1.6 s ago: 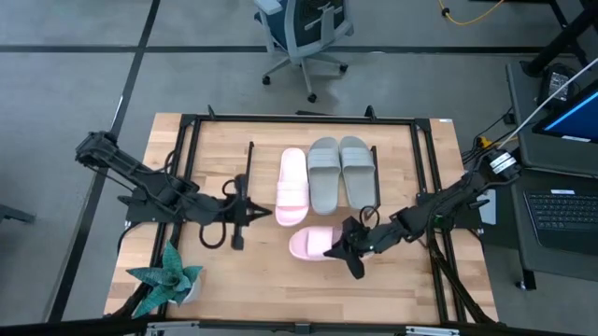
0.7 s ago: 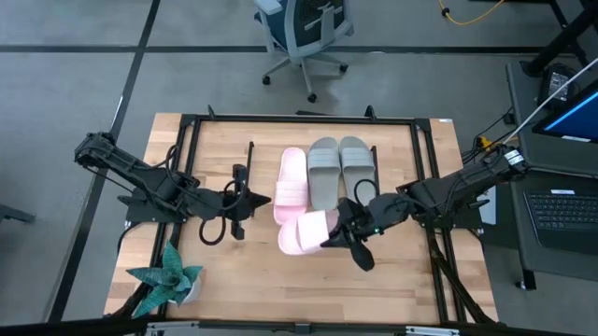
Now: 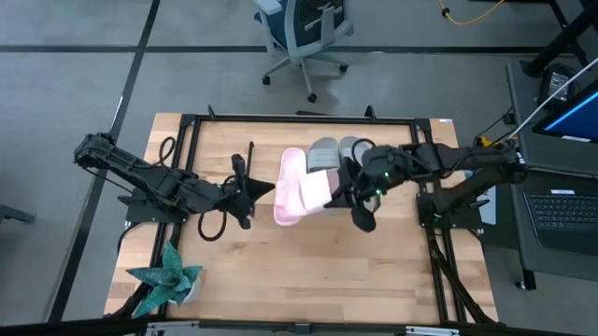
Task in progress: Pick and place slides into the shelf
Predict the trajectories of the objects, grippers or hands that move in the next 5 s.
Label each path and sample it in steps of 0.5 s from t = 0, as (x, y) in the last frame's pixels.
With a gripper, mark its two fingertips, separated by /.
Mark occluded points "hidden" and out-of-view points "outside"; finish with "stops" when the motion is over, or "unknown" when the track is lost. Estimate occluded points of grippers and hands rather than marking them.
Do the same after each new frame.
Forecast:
pink slide sandal: (327, 189) (326, 185) (326, 183) (323, 183) (319, 180) (315, 181) (313, 186) (314, 188) (315, 190) (314, 180) (303, 160)
robot's left gripper: (275, 186)/(275, 186) (276, 179)/(276, 179) (275, 175)/(275, 175) (274, 169)/(275, 178) (278, 175)/(278, 183) (284, 180)/(284, 188) (288, 173)/(287, 180) (290, 175)/(289, 183) (293, 175)/(292, 182) (291, 173)/(291, 173) (280, 158)/(280, 158)
robot's right gripper: (325, 207)/(325, 206) (323, 200)/(323, 199) (323, 200)/(322, 199) (321, 198)/(321, 197) (316, 196)/(316, 195) (310, 193)/(310, 193) (308, 196)/(307, 195) (307, 197)/(307, 196) (305, 200)/(304, 199) (304, 197)/(304, 196) (303, 182)/(297, 172)

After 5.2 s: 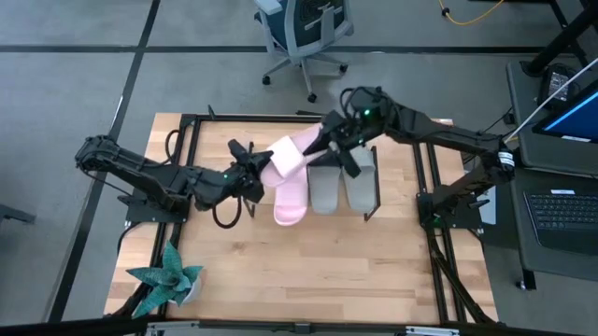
pink slide sandal: (297, 151) (291, 151) (285, 151) (279, 150) (286, 164) (291, 174) (291, 177) stops
robot's left gripper: (274, 153)/(274, 153) (259, 153)/(259, 153) (256, 155)/(256, 155) (254, 154)/(254, 154) (262, 169)/(262, 169) (269, 179)/(269, 179) (267, 179)/(269, 184) (263, 182)/(267, 188) (251, 174)/(257, 181) (250, 180)/(254, 190) (243, 183)/(245, 193)
robot's right gripper: (307, 168)/(303, 157) (320, 146)/(317, 136) (321, 145)/(318, 137) (316, 150)/(314, 142) (315, 152)/(312, 143) (315, 152)/(312, 144) (317, 156)/(313, 148) (317, 156)/(313, 148) (312, 171)/(308, 164) (301, 173)/(297, 166) (296, 175)/(293, 168)

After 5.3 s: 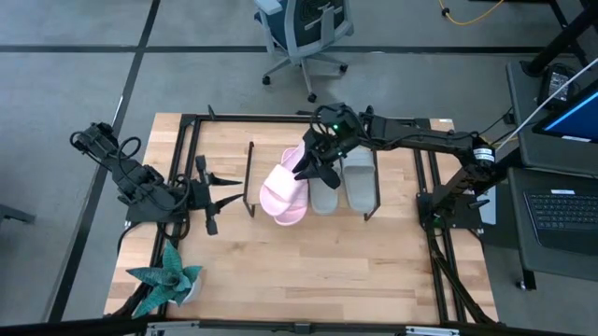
pink slide sandal: (289, 178) (288, 178) (288, 178) (287, 178) (280, 177) (274, 176) (270, 179) (267, 185) (263, 191) stops
robot's right gripper: (295, 179)/(293, 173) (298, 181)/(297, 176) (297, 188)/(295, 183) (295, 186)/(294, 184) (291, 185)/(291, 184) (288, 180)/(287, 179) (283, 184)/(282, 183) (280, 201)/(280, 200) (277, 204)/(276, 203) (274, 200)/(272, 200) (270, 194)/(266, 189)

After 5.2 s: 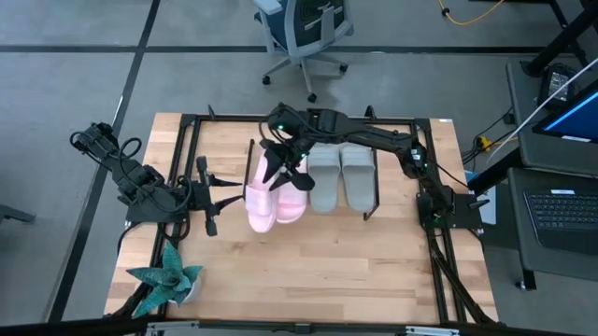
robot's left gripper: (243, 185)/(245, 195) (243, 185)/(245, 195) (243, 185)/(245, 195) (243, 185)/(245, 195) (243, 185)/(245, 195) (243, 185)/(245, 195) (243, 185)/(245, 195) (243, 185)/(245, 194) (249, 184)/(249, 194) (237, 183)/(236, 193) (228, 180)/(227, 190)
robot's right gripper: (270, 191)/(264, 184) (273, 179)/(267, 170) (276, 169)/(276, 168) (281, 170)/(281, 170) (277, 168)/(277, 168) (271, 165)/(271, 165) (273, 164)/(273, 164) (278, 157)/(278, 157) (282, 153)/(282, 153) (295, 157)/(295, 157) (303, 169)/(303, 169)

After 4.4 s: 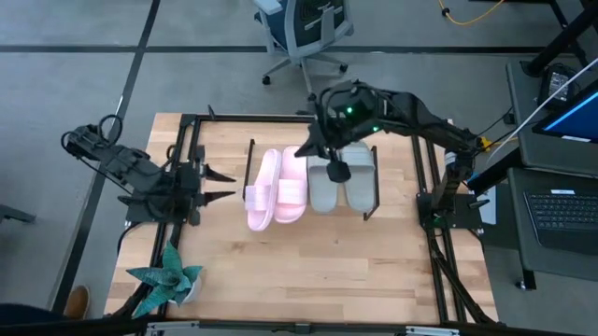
pink slide sandal: (263, 189) (263, 189) (263, 189) (263, 189) (263, 189) (263, 189) (263, 188) (262, 182) (262, 179) stops
robot's left gripper: (237, 182)/(237, 192) (231, 182)/(230, 192) (225, 188)/(223, 197) (236, 207)/(233, 217) (249, 224)/(246, 231) (265, 236)/(265, 237) (267, 242)/(267, 242) (270, 225)/(270, 225) (271, 220)/(271, 220) (274, 213)/(274, 213) (237, 169)/(237, 169)
robot's right gripper: (295, 155)/(295, 155) (304, 162)/(304, 162) (290, 184)/(290, 184) (302, 177)/(302, 176) (302, 176)/(302, 175) (303, 181)/(303, 180) (304, 183)/(303, 181) (304, 183)/(304, 182) (304, 183)/(304, 182) (305, 183)/(305, 182) (339, 183)/(339, 182)

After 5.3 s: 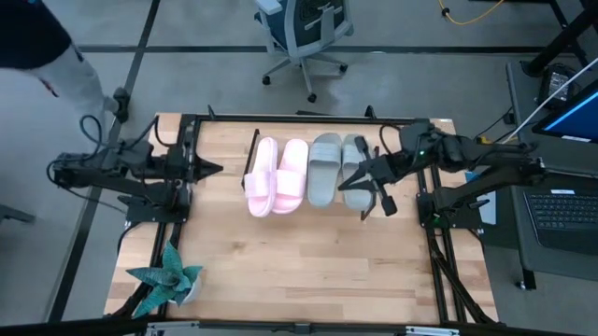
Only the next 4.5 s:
robot's left gripper: (225, 168)/(225, 168) (230, 177)/(230, 177) (238, 191)/(238, 191) (241, 188)/(241, 188) (241, 176)/(241, 176) (239, 171)/(239, 171) stops
robot's right gripper: (339, 189)/(338, 188) (341, 192)/(341, 191) (346, 201)/(345, 201) (341, 188)/(341, 188) (350, 182)/(350, 182) (382, 195)/(381, 194) (369, 178)/(369, 178) (371, 183)/(371, 182) (382, 206)/(382, 205) (384, 221)/(383, 220)

